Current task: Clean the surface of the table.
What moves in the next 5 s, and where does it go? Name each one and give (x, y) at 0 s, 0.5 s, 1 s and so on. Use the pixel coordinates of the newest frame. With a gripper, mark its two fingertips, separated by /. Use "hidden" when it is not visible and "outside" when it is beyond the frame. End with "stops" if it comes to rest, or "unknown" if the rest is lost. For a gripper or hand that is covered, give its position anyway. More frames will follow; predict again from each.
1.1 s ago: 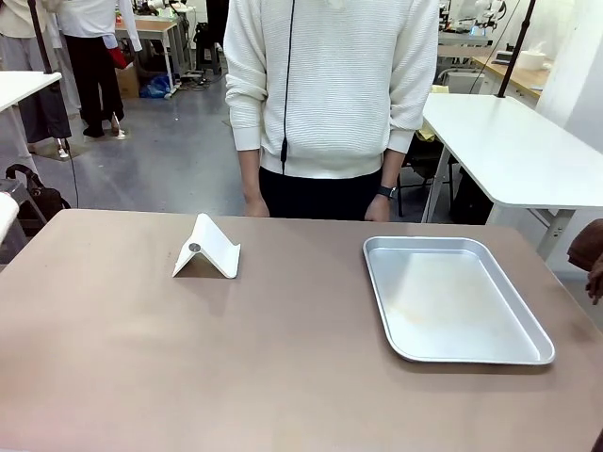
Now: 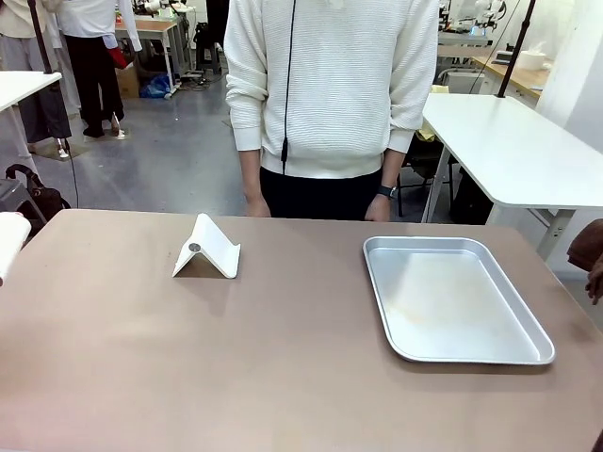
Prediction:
lint roller with black handle: (5, 237) (5, 238) (10, 225) (66, 213) (134, 202) (203, 190) (206, 198) (210, 205) (222, 201) (226, 204) (222, 218)
brown cloth: (592, 258) (592, 258) (582, 231) (509, 230) (421, 237) (333, 244) (327, 253) (322, 263) (314, 261) (316, 266) (320, 272)
robot's left gripper: outside outside outside outside (96, 150)/(94, 162) (177, 170)/(171, 179) (192, 184)/(185, 191) (192, 181)/(185, 189) (204, 174)/(196, 181) (219, 179)/(210, 184) (214, 192)/(205, 196)
robot's right gripper: outside outside outside (517, 172)/(519, 168) (405, 192)/(406, 188) (336, 224)/(336, 221) (323, 249)/(322, 246) (324, 250)/(323, 247) (311, 237)/(311, 233) (320, 248)/(319, 245) (329, 257)/(328, 254)

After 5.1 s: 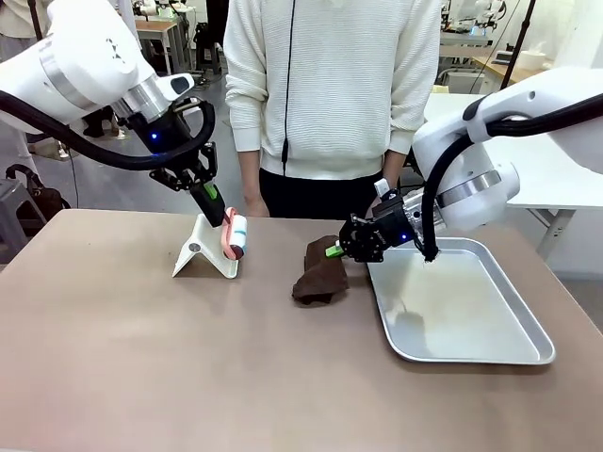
lint roller with black handle: (221, 220) (220, 228) (220, 230) (220, 232) (219, 233) (217, 233) stops
robot's left gripper: (214, 195)/(204, 199) (215, 203)/(205, 206) (213, 205)/(204, 208) (214, 207)/(204, 211) (215, 208)/(202, 212) (213, 209)/(188, 217) (213, 198)/(172, 210) (197, 191)/(154, 205) (155, 185)/(121, 213) (84, 203)/(76, 244) (78, 179)/(79, 222)
robot's right gripper: (329, 257)/(327, 255) (329, 258)/(327, 256) (329, 260)/(327, 258) (328, 261)/(326, 258) (328, 261)/(326, 258) (337, 270)/(323, 249) (340, 271)/(323, 244) (345, 267)/(327, 238) (384, 260)/(371, 226) (456, 267)/(460, 226) (528, 270)/(548, 227)

